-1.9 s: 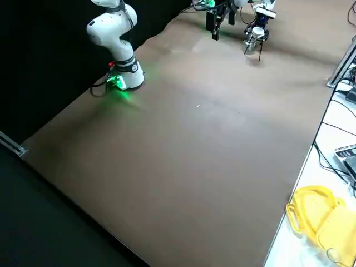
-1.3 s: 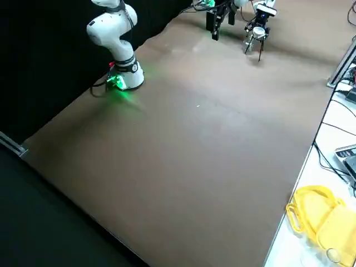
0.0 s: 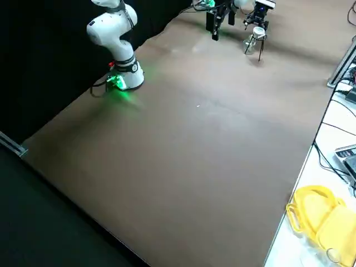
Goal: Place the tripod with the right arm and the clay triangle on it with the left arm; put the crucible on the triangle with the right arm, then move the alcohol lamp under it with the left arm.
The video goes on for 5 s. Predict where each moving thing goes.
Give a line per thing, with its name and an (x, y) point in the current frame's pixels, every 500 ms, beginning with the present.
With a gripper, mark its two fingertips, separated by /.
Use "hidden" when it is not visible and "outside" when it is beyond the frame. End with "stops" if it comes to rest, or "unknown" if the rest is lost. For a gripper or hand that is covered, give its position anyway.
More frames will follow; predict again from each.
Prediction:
robot's left gripper: (247, 29)/(260, 34) (253, 27)/(267, 31) (256, 24)/(269, 29) (253, 18)/(263, 27) (247, 19)/(257, 26) (244, 23)/(253, 30) (241, 29)/(244, 32) (241, 33)/(241, 33) (243, 36)/(243, 36) (245, 39)/(245, 40) (248, 40)/(248, 41)

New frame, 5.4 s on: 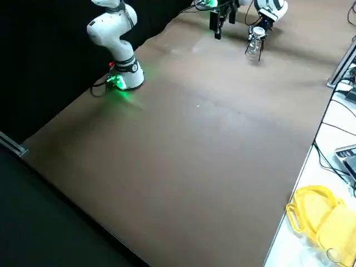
robot's left gripper: (249, 40)/(250, 41) (248, 41)/(249, 42) (249, 42)/(249, 42) (249, 42)/(250, 42) (251, 42)/(251, 42) (254, 43)/(254, 43) (253, 43)/(254, 43) (255, 43)/(256, 43) (261, 35)/(262, 36) (269, 21)/(275, 25) (276, 2)/(285, 12)

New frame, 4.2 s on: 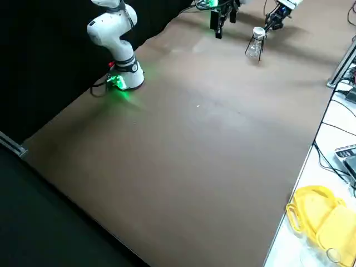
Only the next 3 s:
robot's left gripper: (264, 30)/(266, 31) (273, 15)/(281, 22) outside/(289, 2) outside outside outside outside
robot's right gripper: (219, 38)/(232, 23) (219, 38)/(232, 23) (220, 37)/(232, 23) (221, 36)/(233, 22) (222, 35)/(234, 20) (223, 32)/(236, 18) (223, 31)/(235, 17)

